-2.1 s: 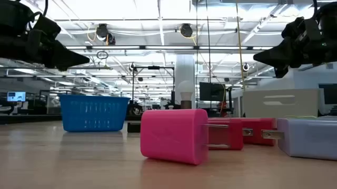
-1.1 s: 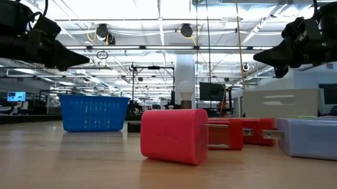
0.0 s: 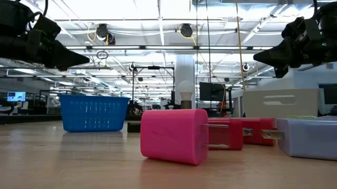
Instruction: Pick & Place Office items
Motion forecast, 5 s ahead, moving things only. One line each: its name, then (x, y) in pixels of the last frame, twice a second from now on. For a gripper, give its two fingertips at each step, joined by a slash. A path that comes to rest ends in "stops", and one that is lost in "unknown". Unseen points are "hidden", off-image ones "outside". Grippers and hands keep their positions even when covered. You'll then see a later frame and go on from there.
robot's left gripper: (89, 60)/(89, 60) (89, 59)/(89, 58) (90, 54)/(90, 52) (88, 58)/(87, 57) (89, 62)/(89, 61) stops
robot's right gripper: (252, 65)/(252, 65) (252, 63)/(252, 63) (252, 61)/(252, 61) (253, 60)/(253, 60) (253, 61)/(253, 61) (253, 37)/(253, 37) (266, 69)/(265, 69) (293, 60)/(261, 68) (302, 102)/(267, 100) (308, 129)/(272, 122) (299, 127)/(276, 123)

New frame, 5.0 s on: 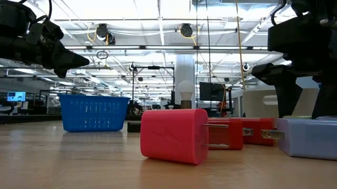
green charger plug: (299, 128) (278, 91) (267, 33) (266, 21) (266, 42) (272, 82) hidden hidden hidden hidden hidden
robot's right gripper: (299, 127)/(276, 123) (282, 107)/(268, 104) (265, 18)/(255, 22) (270, 28)/(263, 31) (263, 35)/(260, 39) (272, 89)/(270, 88) (273, 106)/(271, 104) (276, 112)/(274, 110) (276, 106)/(273, 103) (255, 40)/(250, 44) (272, 30)/(271, 30)

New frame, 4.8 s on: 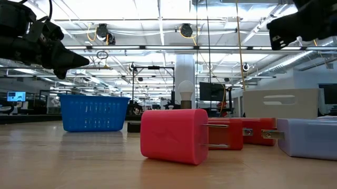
pale lilac charger plug: (330, 129) (330, 129) (330, 129) (330, 129) (330, 129) (330, 129) (330, 129) (330, 129) (328, 125) (329, 127) (316, 102)
robot's right gripper: (269, 25)/(266, 27) (275, 38)/(274, 38) (270, 27)/(270, 27) (292, 37)/(291, 37) outside/(332, 74) (320, 70)/(274, 82) outside/(293, 109) outside/(291, 119) outside/(294, 128) outside/(294, 125) outside/(306, 124)

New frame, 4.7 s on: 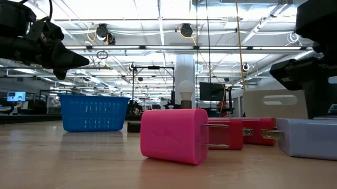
pale lilac charger plug: (329, 129) (308, 84) (286, 40) (272, 21) (270, 38) (268, 56) (265, 85) hidden hidden hidden hidden
robot's right gripper: outside/(304, 127) (325, 73)/(292, 78) outside (279, 22)/(270, 29) (274, 50)/(267, 55) (268, 42)/(263, 47) (259, 89)/(259, 88) (256, 106)/(257, 105) (255, 113)/(256, 112) (254, 115)/(255, 114) (250, 102)/(251, 102)

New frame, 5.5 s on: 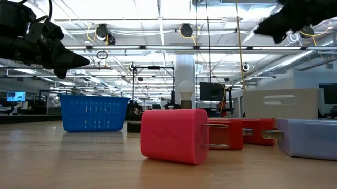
long red charger block: (249, 131) (249, 131) (249, 131) (249, 131) (249, 131) (249, 131) (249, 131) (247, 131) (245, 131) (243, 125) (241, 123)
robot's right gripper: (256, 26)/(253, 31) (282, 12)/(281, 12) (271, 21)/(271, 21) (271, 41)/(271, 41) (269, 46)/(269, 46) (267, 52)/(267, 52) (254, 67)/(224, 67) (285, 81)/(227, 79) (268, 115)/(216, 109) (261, 128)/(210, 120) (261, 134)/(209, 126)

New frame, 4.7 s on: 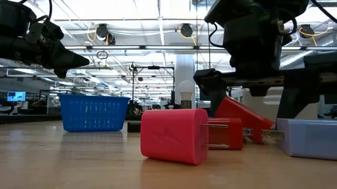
long red charger block: (243, 120) (240, 125) (264, 132) (274, 88) hidden hidden (262, 82) (268, 90) hidden hidden hidden
lavender-blue charger plug: (311, 139) (311, 139) (325, 141) (331, 142) stops
robot's right gripper: (261, 136)/(211, 128) (263, 133)/(210, 125) (276, 127)/(231, 127) (282, 97)/(235, 100) outside (252, 28)/(249, 33) (256, 78)/(258, 79) (261, 86)/(262, 88) (264, 107)/(265, 105) (250, 78)/(250, 83) (260, 34)/(255, 41)

